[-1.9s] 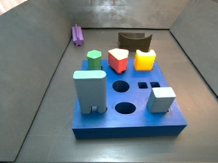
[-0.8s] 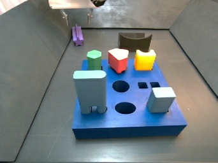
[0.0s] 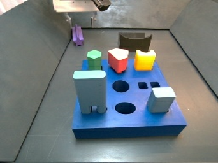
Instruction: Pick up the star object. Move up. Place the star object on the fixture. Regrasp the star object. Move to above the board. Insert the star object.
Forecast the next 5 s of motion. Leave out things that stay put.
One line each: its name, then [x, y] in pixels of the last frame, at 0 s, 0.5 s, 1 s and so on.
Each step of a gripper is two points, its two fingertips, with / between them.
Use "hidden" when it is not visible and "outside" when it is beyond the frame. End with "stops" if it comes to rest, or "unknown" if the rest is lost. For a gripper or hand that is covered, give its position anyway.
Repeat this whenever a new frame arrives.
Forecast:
purple star peg: [78, 35] [78, 35] [78, 35] [78, 35] [78, 35] [80, 35] [81, 33] [81, 32] [80, 26] [79, 19] [78, 13]
gripper: [92, 27]/[74, 28] [94, 33]/[76, 34] [89, 40]/[71, 41] [89, 40]/[71, 42] [90, 41]/[73, 43] [86, 41]/[78, 42] [88, 39]/[80, 40] [87, 39]/[79, 40] [86, 33]/[78, 34] [86, 26]/[77, 27] [85, 19]/[76, 20]

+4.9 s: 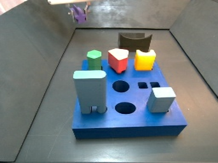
purple star peg: [79, 14] [78, 6] [77, 1] [79, 1] [84, 2] [93, 3] [101, 3] [108, 3] [115, 5] [121, 7] [127, 8]
gripper: [85, 20]/[76, 21] [84, 12]/[75, 13] [83, 4]/[74, 5] [86, 3]/[76, 4] [92, 7]/[82, 7] [100, 10]/[90, 10] [108, 9]/[98, 10] [115, 7]/[104, 8] [123, 7]/[111, 7] [129, 6]/[117, 6] [136, 6]/[125, 6]

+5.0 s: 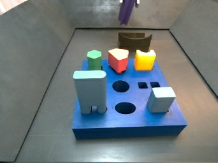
purple star peg: [127, 8] [131, 11] [135, 14] [135, 20] [135, 25] [136, 31] stops
gripper: [136, 6]/[125, 6] [142, 6]/[131, 6] [144, 14]/[133, 14] [143, 28]/[132, 28] [148, 34]/[126, 34] [152, 21]/[128, 21] [156, 4]/[130, 4] outside outside outside outside

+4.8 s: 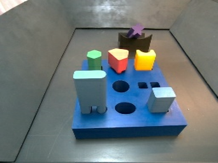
purple star peg: [136, 31] [136, 31] [136, 31] [136, 31] [136, 31] [136, 31] [136, 31] [136, 29] [139, 18] [141, 7] hidden
gripper: outside outside outside outside outside [152, 14]/[129, 13] [150, 27]/[128, 27] [144, 31]/[134, 31] [147, 16]/[136, 17] [149, 1]/[137, 1] outside

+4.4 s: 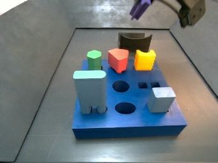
purple star peg: [141, 7] hidden hidden hidden [116, 0] [109, 0] [100, 9] [89, 30] [86, 42] [84, 54] [88, 55]
gripper: [149, 4]/[137, 5] outside outside outside outside outside outside [100, 9]/[81, 6] [96, 35]/[80, 31] [94, 47]/[79, 42] [97, 48]/[83, 43]

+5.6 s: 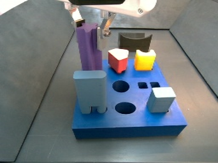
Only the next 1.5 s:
purple star peg: [91, 55] [89, 54] [90, 54] [94, 63]
gripper: [101, 48]/[86, 43] [100, 47]/[85, 42] [100, 47]/[85, 42] [103, 55]/[89, 50]

